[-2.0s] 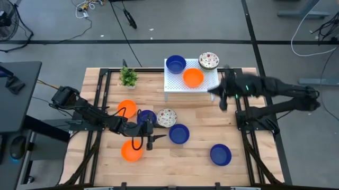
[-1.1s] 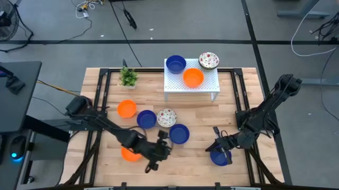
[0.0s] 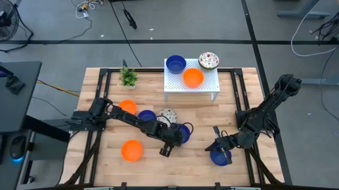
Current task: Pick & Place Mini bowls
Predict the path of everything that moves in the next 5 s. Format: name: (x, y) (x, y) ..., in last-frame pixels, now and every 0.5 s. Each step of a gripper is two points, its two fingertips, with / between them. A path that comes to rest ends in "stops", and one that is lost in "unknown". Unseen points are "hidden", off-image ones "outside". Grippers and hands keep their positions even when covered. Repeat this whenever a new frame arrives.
blue mini bowl: (180, 134) (183, 113) (179, 59) (178, 61) (175, 64) stops
robot's left gripper: (177, 144)/(177, 145) (181, 124)/(181, 124) (182, 69)/(182, 69) (181, 70)/(181, 70) (178, 71)/(178, 71) (178, 69)/(178, 71) (178, 68)/(179, 72) (172, 75)/(172, 76) (153, 101)/(153, 101) (128, 117)/(129, 117) (128, 115)/(130, 121)

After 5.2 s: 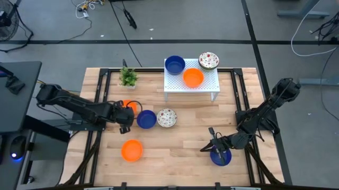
orange mini bowl: (127, 109) (143, 114) (160, 119) (177, 133) (181, 141) (184, 143) (189, 138) (191, 100) (193, 77) stops
robot's left gripper: (128, 115)/(130, 121) (129, 117)/(129, 117) (147, 119)/(147, 119) (173, 144)/(173, 144) (175, 150)/(175, 151) (178, 147)/(176, 148) (172, 124)/(170, 134) (165, 119)/(166, 126) stops
robot's right gripper: (200, 151)/(200, 151) (200, 151)/(200, 151) (199, 149)/(198, 149) (195, 148)/(192, 142) (193, 149)/(188, 144) (191, 151)/(191, 151) (194, 148)/(194, 148) (193, 115)/(193, 115) (192, 81)/(192, 81) (192, 84)/(192, 84) (191, 87)/(192, 83)

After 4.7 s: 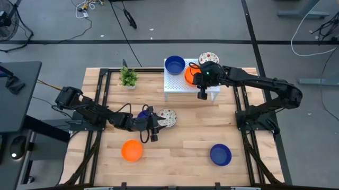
orange mini bowl: (132, 150) (132, 150) (132, 150) (132, 150) (132, 150) (132, 150) (132, 150) (132, 150) (132, 150) (132, 150) (144, 155)
robot's left gripper: (167, 119)/(168, 126) (167, 119)/(168, 126) (167, 120)/(168, 126) (167, 120)/(168, 126) (167, 120)/(168, 127) (165, 132)/(165, 138) (143, 138)/(143, 143) (140, 144)/(140, 153) (145, 145)/(143, 155) (141, 138)/(138, 146) (145, 146)/(145, 146)
robot's right gripper: (192, 84)/(192, 83) (191, 86)/(191, 81) (192, 87)/(193, 82) (191, 87)/(192, 84) (192, 98)/(192, 93) (199, 148)/(198, 146) stops

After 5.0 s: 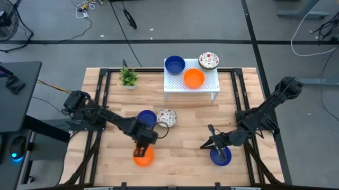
orange mini bowl: (144, 155) (157, 143) (170, 131) (176, 131) (181, 134) (186, 138) (194, 90) (194, 82) (194, 75) stops
robot's left gripper: (145, 146)/(145, 146) (168, 128)/(168, 128) (169, 121)/(169, 121) (170, 121)/(170, 121) (176, 119)/(177, 122) (169, 106)/(171, 113) (171, 120)/(172, 126) stops
robot's right gripper: (200, 149)/(200, 148) (194, 148)/(193, 145) (181, 141)/(177, 134) (180, 138)/(179, 136) (181, 138)/(181, 138) (190, 148)/(190, 147) (192, 102)/(192, 102) (191, 84)/(191, 84) (191, 84)/(191, 83) (191, 86)/(192, 81) (194, 91)/(195, 85)

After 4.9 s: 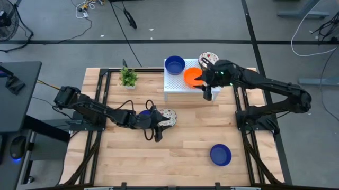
white floral mini bowl: (167, 118) (167, 118) (167, 118) (175, 122) (183, 126) (191, 131) (203, 78) (208, 58) stops
robot's right gripper: (193, 86)/(194, 80) (197, 132)/(196, 127) (181, 134)/(180, 128) (174, 126)/(171, 121) (174, 125)/(174, 125) (196, 140)/(196, 140) (201, 80)/(201, 80) (205, 68)/(205, 67) (207, 67)/(208, 66) (205, 66)/(206, 65) (205, 67)/(207, 61)

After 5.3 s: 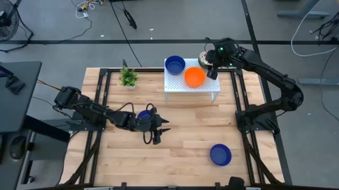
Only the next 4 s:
robot's right gripper: (205, 66)/(207, 58) (200, 59)/(200, 58) (203, 62)/(203, 62) (205, 64)/(205, 64) (219, 59)/(219, 59) (220, 59)/(220, 59) (215, 73)/(215, 73) (209, 134)/(209, 134) (224, 172)/(222, 167)

